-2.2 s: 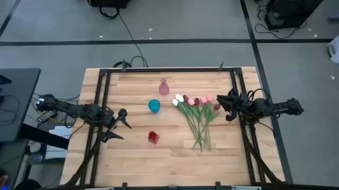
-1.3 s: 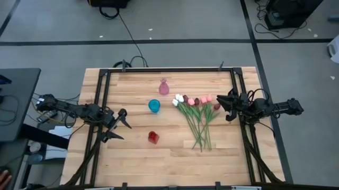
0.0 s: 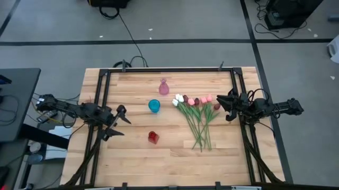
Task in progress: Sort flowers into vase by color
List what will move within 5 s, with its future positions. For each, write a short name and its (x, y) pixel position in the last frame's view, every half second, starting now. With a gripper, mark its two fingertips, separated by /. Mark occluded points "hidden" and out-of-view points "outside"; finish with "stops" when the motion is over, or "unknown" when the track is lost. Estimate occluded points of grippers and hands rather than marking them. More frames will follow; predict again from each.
white tulip: (191, 117) (191, 117) (191, 117) (191, 117) (191, 117) (191, 117) (191, 116) (187, 113) (179, 93) (169, 64) (167, 64)
robot's left gripper: (130, 124)/(123, 134) (125, 120)/(116, 130) (127, 118)/(120, 129) (131, 107)/(127, 119) (134, 100)/(135, 110) (133, 96)/(136, 106) stops
robot's right gripper: (216, 99)/(217, 96) (221, 94)/(221, 92) (220, 95)/(221, 92) (208, 107)/(209, 104) (193, 116)/(195, 111) (187, 120)/(189, 116) (189, 120)/(190, 118) (190, 114)/(190, 114) (171, 99)/(171, 99) (167, 69)/(167, 69) (166, 65)/(166, 65)

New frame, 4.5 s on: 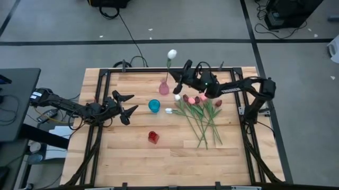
white tulip: (169, 64) (167, 64) (167, 65) (169, 73) stops
white tulip: (186, 116) (186, 116) (186, 116) (186, 116) (186, 116) (186, 116) (184, 115) (178, 112) (173, 110) (161, 90) (163, 80)
robot's right gripper: (167, 69)/(167, 69) (166, 65)/(166, 65) (163, 70)/(164, 69) (166, 80)/(168, 75) (175, 89)/(176, 84) (184, 117)/(185, 112) (187, 119)/(188, 115) (189, 115)/(189, 114) (172, 111)/(172, 110) (160, 87)/(160, 86) (157, 77)/(158, 77)

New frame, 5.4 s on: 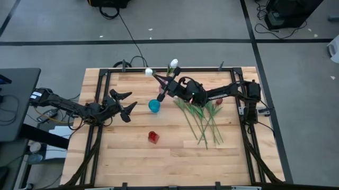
white tulip: (156, 77) (157, 77) (160, 79) (163, 80) stops
robot's right gripper: (154, 75)/(154, 74) (156, 72)/(156, 71) (159, 78)/(161, 75) (166, 90)/(168, 85) (179, 107)/(182, 103) (188, 114)/(190, 110) (209, 111)/(211, 107) (210, 114)/(213, 111) (207, 117)/(210, 114) stops

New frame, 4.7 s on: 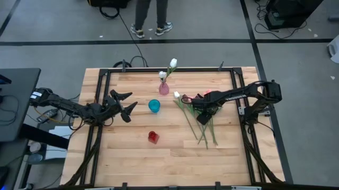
pink tulip: (208, 115) (207, 114) (199, 109) (182, 104) (164, 98) (153, 95) (159, 99) stops
robot's right gripper: (208, 116)/(210, 113) (208, 115)/(209, 114) (197, 111)/(197, 111) (158, 108)/(158, 107) (150, 96)/(150, 96) (152, 98)/(153, 97) (160, 105)/(160, 98) (178, 107)/(180, 100) (210, 106)/(214, 102) (212, 110)/(215, 106) (212, 110)/(213, 108)

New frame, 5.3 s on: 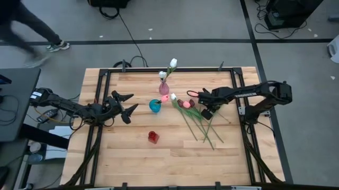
pink tulip: (160, 101) (160, 101) (160, 101) (158, 102) (154, 102) (143, 100) (142, 101) (151, 101) (156, 102) stops
pink tulip: (209, 106) (191, 100) (183, 92) (172, 91) (163, 90) (158, 91) (156, 90) (151, 90) (152, 96) (153, 99) (154, 99)
blue vase: (155, 106) (155, 106) (155, 106) (155, 106) (153, 106) (145, 105) (148, 103) (153, 103) (156, 102) stops
robot's right gripper: (211, 109)/(211, 109) (190, 102)/(190, 102) (180, 96)/(180, 96) (167, 93)/(167, 92) (157, 94)/(157, 93) (156, 94)/(156, 93) (154, 93)/(154, 93) (149, 91)/(149, 90) (154, 99)/(155, 93) (168, 103)/(170, 97) (190, 116)/(192, 112)

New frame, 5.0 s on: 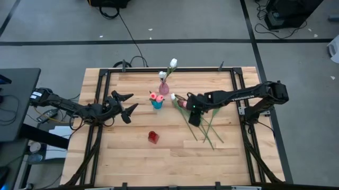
white tulip: (183, 115) (183, 115) (183, 115) (181, 116) (177, 119) stops
pink tulip: (199, 122) (199, 122) (199, 121) (197, 117) (197, 108) (199, 105) (192, 113) (184, 120) stops
dark red tulip: (204, 118) (204, 118) (204, 118) (202, 117) (200, 110) (201, 101) (199, 91) (193, 90) (174, 115) (162, 123) (160, 119)
dark red tulip: (213, 116) (213, 116) (213, 115) (214, 113) (220, 109) (229, 110) stops
robot's left gripper: (133, 95)/(138, 103) (133, 95)/(138, 103) (133, 94)/(138, 103) (133, 94)/(138, 103) (133, 94)/(138, 103) (133, 94)/(138, 103) (133, 95)/(138, 103) (133, 95)/(138, 103) (141, 115)/(139, 126) (145, 122)/(142, 133) (150, 123)/(148, 134)
robot's right gripper: (190, 116)/(192, 112) (200, 123)/(202, 120) (202, 127)/(204, 123) (203, 121)/(203, 120) (202, 116)/(202, 116) (209, 99)/(209, 99) (192, 98)/(192, 98) (197, 84)/(197, 84) (171, 127)/(171, 126) (158, 128)/(158, 127) (158, 126)/(158, 126)

